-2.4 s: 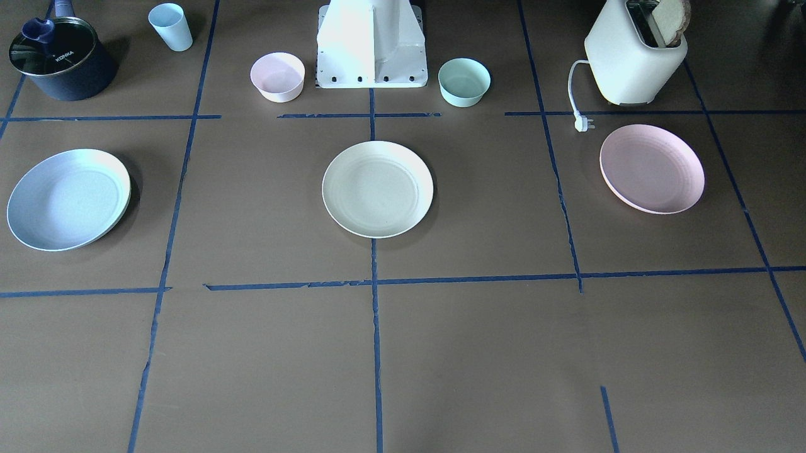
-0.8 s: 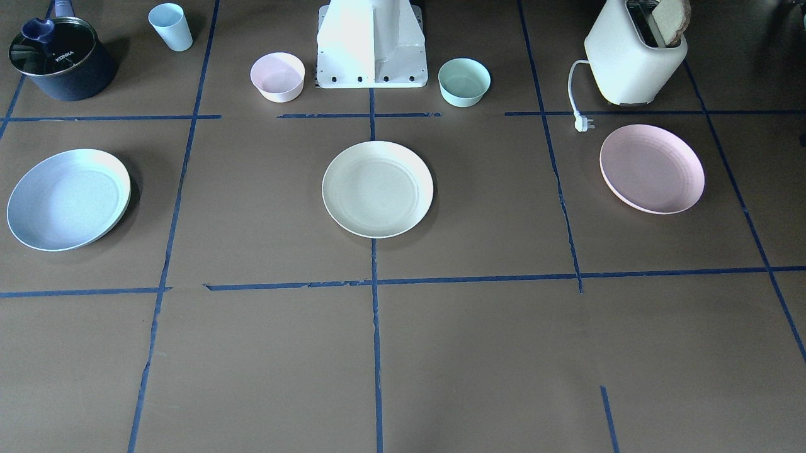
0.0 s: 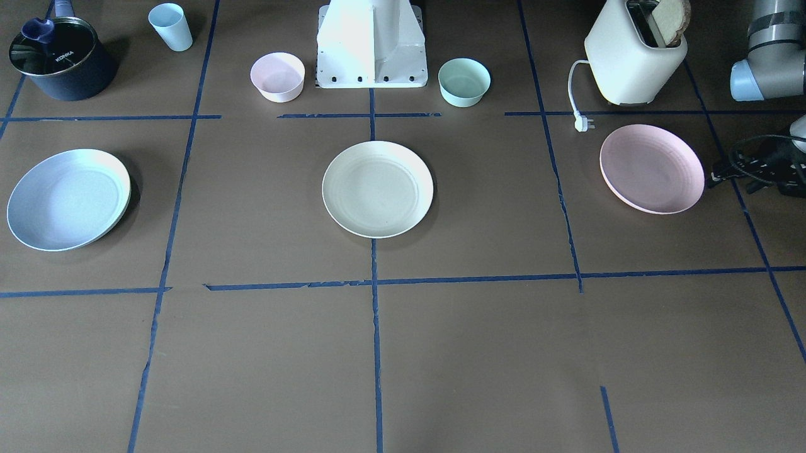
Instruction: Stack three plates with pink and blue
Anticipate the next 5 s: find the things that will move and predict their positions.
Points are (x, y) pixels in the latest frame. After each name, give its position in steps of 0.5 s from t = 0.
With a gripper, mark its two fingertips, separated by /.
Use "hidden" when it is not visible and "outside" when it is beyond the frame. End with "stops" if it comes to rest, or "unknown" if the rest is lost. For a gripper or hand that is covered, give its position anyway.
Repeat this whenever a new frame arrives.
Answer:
pink plate: (651, 169) (651, 169) (573, 185) (484, 204) (428, 203) (388, 191) (377, 187) stops
light blue plate: (68, 200) (68, 200) (68, 200) (68, 200) (68, 200) (68, 200) (68, 200) (68, 200) (79, 199) (129, 195) (254, 184)
robot's left gripper: (745, 192)/(708, 187) (709, 192)/(682, 189) (661, 206)/(657, 205) (543, 219)/(541, 219) (446, 191)/(444, 191) (434, 183)/(422, 179) (475, 173)/(438, 159) (483, 173)/(446, 158) (483, 170)/(446, 155) stops
robot's right gripper: outside outside outside outside outside outside outside (36, 200)/outside (45, 208)/(22, 210) (58, 210)/(56, 210) (200, 195)/(199, 195)

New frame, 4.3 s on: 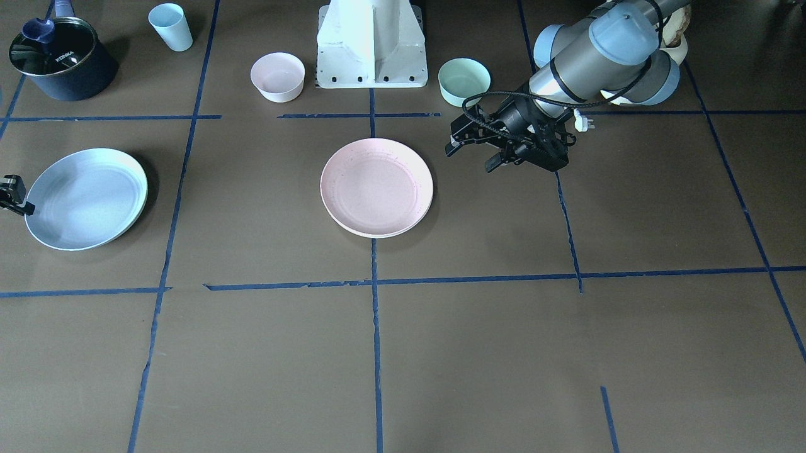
light blue plate: (86, 199) (211, 188) (332, 177) (370, 177) (375, 182) stops
robot's left gripper: (483, 169)/(446, 154) (483, 166)/(446, 149) (485, 167)/(448, 150) (485, 167)/(448, 151) (506, 172)/(470, 158) (622, 198)/(583, 187) (791, 202)/(738, 189) outside outside outside outside
robot's right gripper: (45, 210)/(37, 211) (142, 204)/(140, 204) (277, 181)/(276, 182) (318, 177)/(316, 177) (314, 177)/(294, 180) (170, 195)/(127, 198) outside outside stops

